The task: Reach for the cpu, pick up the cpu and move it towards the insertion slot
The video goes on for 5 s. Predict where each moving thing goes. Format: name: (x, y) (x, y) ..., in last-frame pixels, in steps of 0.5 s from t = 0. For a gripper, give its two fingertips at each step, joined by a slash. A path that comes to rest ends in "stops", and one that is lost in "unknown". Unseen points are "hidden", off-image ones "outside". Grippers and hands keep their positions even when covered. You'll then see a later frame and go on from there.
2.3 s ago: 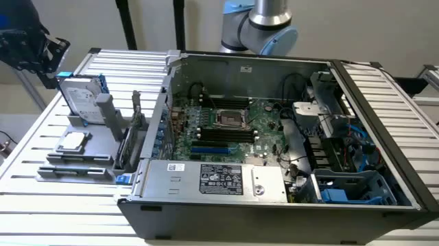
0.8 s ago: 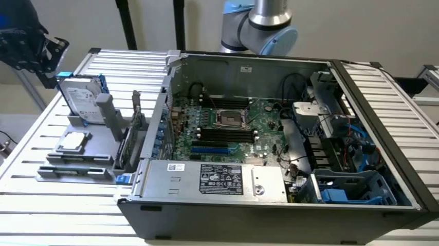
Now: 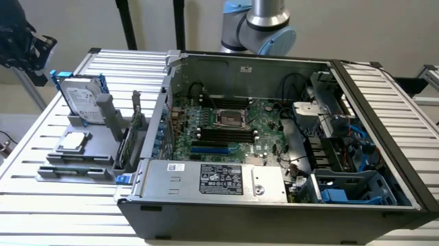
gripper: (41, 83)/(41, 83) (41, 82)/(40, 82) (41, 82)/(40, 82) (46, 82)/(35, 82) (52, 83)/(30, 83) (56, 86)/(30, 86) (58, 90)/(33, 89) (60, 93)/(35, 93) (63, 96)/(35, 96) (65, 100)/(37, 99) (66, 104)/(39, 103)

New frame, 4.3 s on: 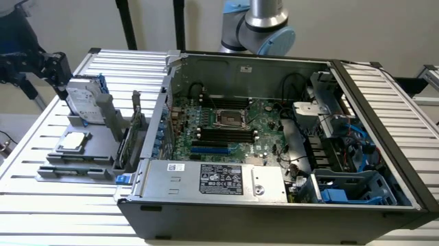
gripper: (64, 98)/(36, 98) (65, 102)/(38, 102) (67, 106)/(40, 106) (68, 110)/(41, 110) (69, 114)/(43, 113) (71, 117)/(45, 117) (73, 120)/(47, 120) (74, 123)/(49, 122) (76, 125)/(51, 125) (77, 128)/(53, 128) (79, 131)/(55, 130)

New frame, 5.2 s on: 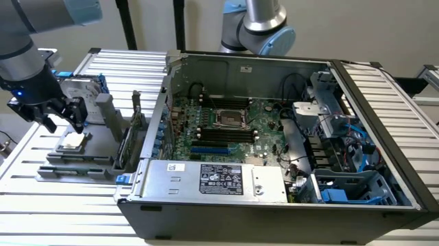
gripper: (79, 131)/(55, 131) (81, 134)/(57, 134) (82, 136)/(59, 136) (84, 139)/(60, 138) stops

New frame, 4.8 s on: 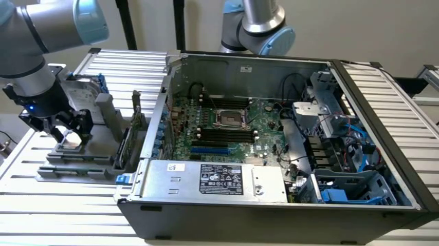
silver CPU chip: (73, 141) (73, 141) (73, 141) (73, 141) (72, 140) (69, 135) (66, 129) (64, 123) (62, 116) (65, 108) (71, 101)
gripper: (85, 141)/(62, 141) (84, 142)/(63, 141) (83, 142)/(65, 142) (83, 142)/(65, 142) (83, 142)/(65, 142) (81, 138)/(62, 138) (77, 132)/(58, 132) (74, 126)/(54, 125) (72, 119)/(52, 119) (75, 112)/(54, 112) (80, 105)/(59, 104)

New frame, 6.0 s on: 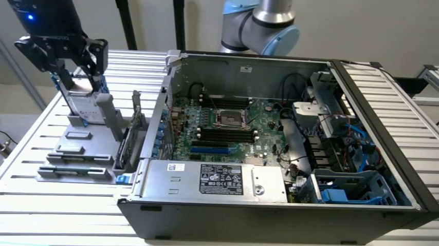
silver CPU chip: (82, 87) (93, 83) (104, 82) (116, 80) (127, 78) (140, 78) (152, 78) (164, 78) (176, 78) (188, 78) (199, 79)
gripper: (95, 90)/(72, 89) (106, 86)/(82, 86) (117, 84)/(93, 83) (128, 82)/(104, 81) (139, 81)/(116, 80) (151, 80)/(128, 79) (163, 81)/(140, 80) (175, 81)/(152, 80) (187, 81)/(164, 80) (199, 82)/(175, 80) (210, 82)/(187, 81)

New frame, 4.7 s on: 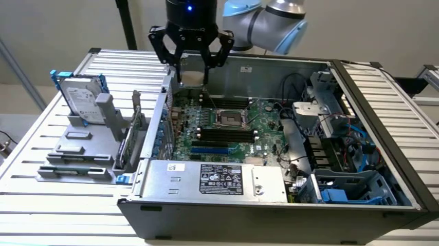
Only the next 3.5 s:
silver CPU chip: (193, 79) (204, 78) (214, 77) (221, 73) (226, 70) (229, 68) (233, 67) (236, 68)
gripper: (203, 82)/(180, 81) (215, 81)/(192, 80) (225, 80)/(203, 79) (231, 76)/(210, 75) (236, 73)/(215, 72) (239, 70)/(219, 69) (242, 70)/(222, 69) (246, 71)/(226, 70)

